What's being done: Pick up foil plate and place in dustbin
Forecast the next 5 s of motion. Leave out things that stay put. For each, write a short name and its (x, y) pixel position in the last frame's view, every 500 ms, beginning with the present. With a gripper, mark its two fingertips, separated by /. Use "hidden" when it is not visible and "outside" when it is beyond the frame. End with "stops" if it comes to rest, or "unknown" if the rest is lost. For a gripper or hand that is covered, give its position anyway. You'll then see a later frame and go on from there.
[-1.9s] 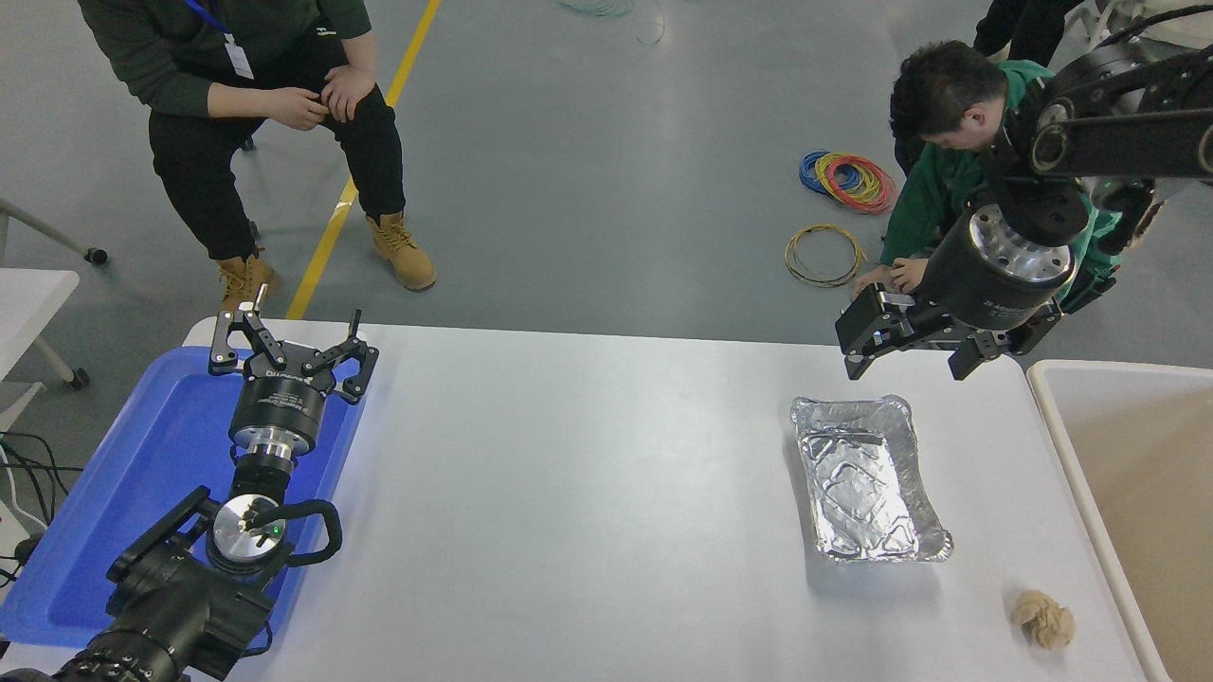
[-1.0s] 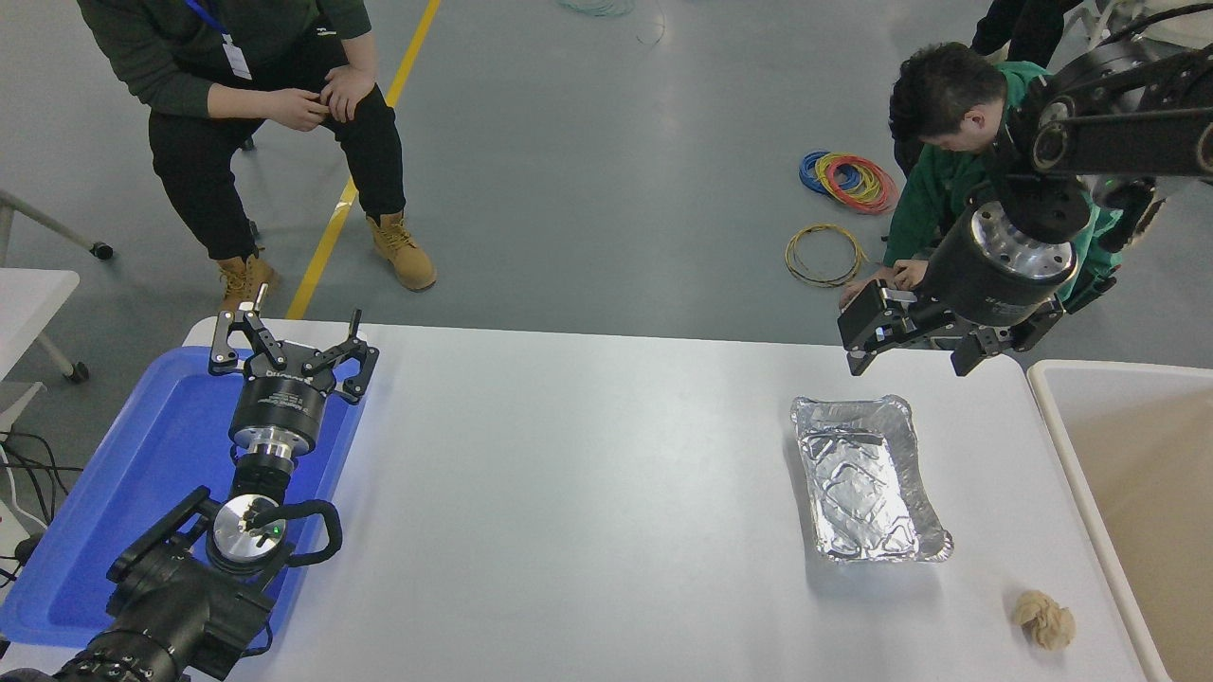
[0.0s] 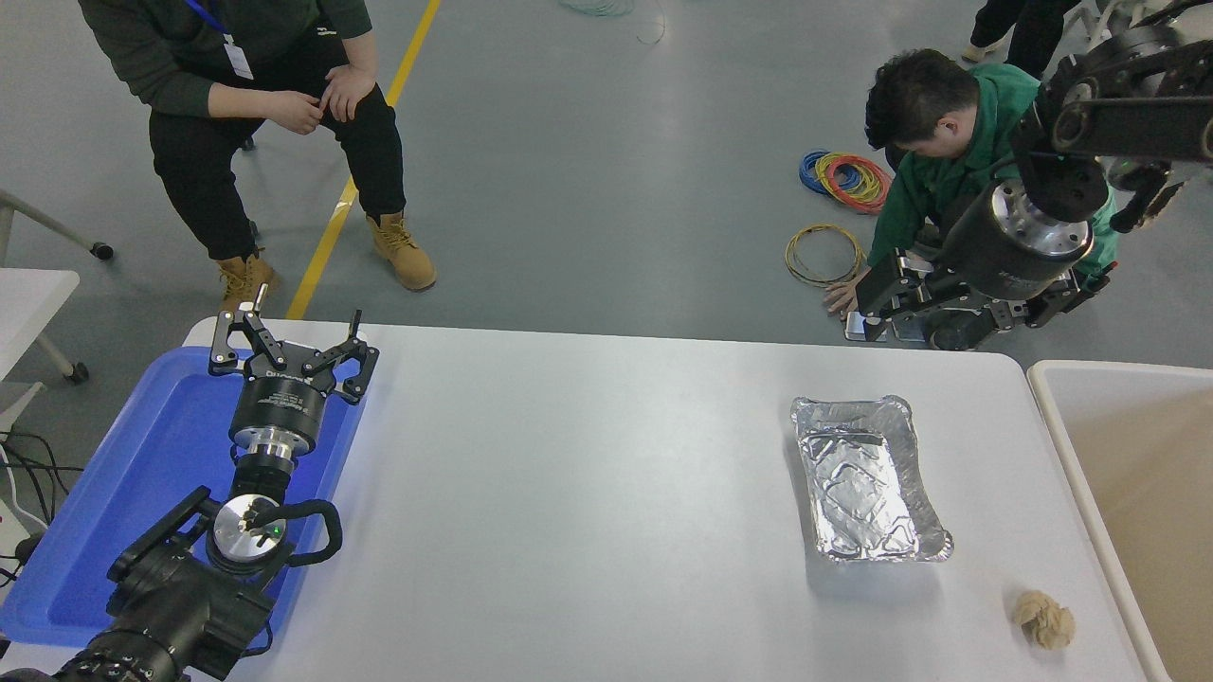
aluminium foil tray: (866, 481) (866, 481) (866, 481) (866, 481) (866, 481) (866, 480) (863, 473) (882, 410) (903, 317) (915, 267) (943, 258)
robot's right gripper: (876, 331)/(971, 339) (905, 359)/(997, 370) (916, 402)/(996, 408) (905, 444)/(974, 449) (891, 467)/(951, 472) (910, 485)/(916, 485) (914, 483)/(914, 483) (936, 422)/(936, 422) (967, 322)/(967, 322) (979, 261)/(979, 261) (979, 252)/(979, 252)

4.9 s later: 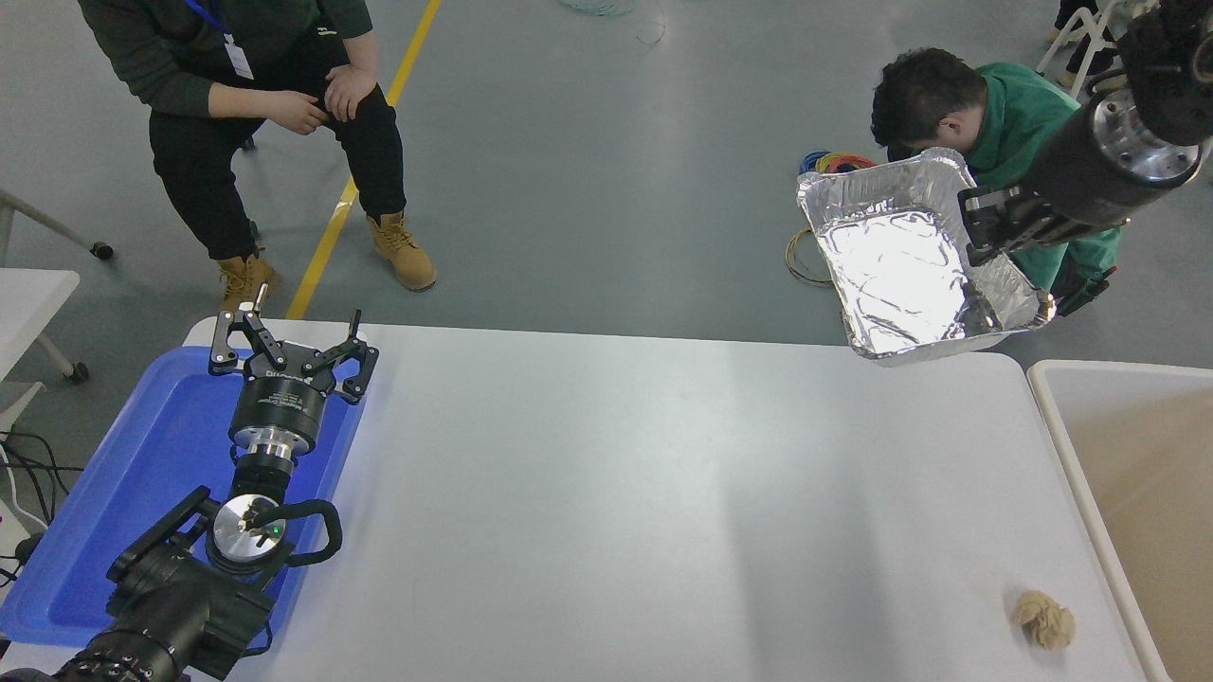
aluminium foil tray: (915, 258) (1057, 258) (1172, 298) (1211, 371) (1211, 434) (1211, 477) (1198, 548) hidden hidden hidden hidden
robot's right gripper: (979, 253)/(979, 253) (1047, 258)/(1047, 258) outside outside outside outside outside outside (1183, 164)/outside (1008, 192)/(1100, 220) (923, 334)/(1020, 351)

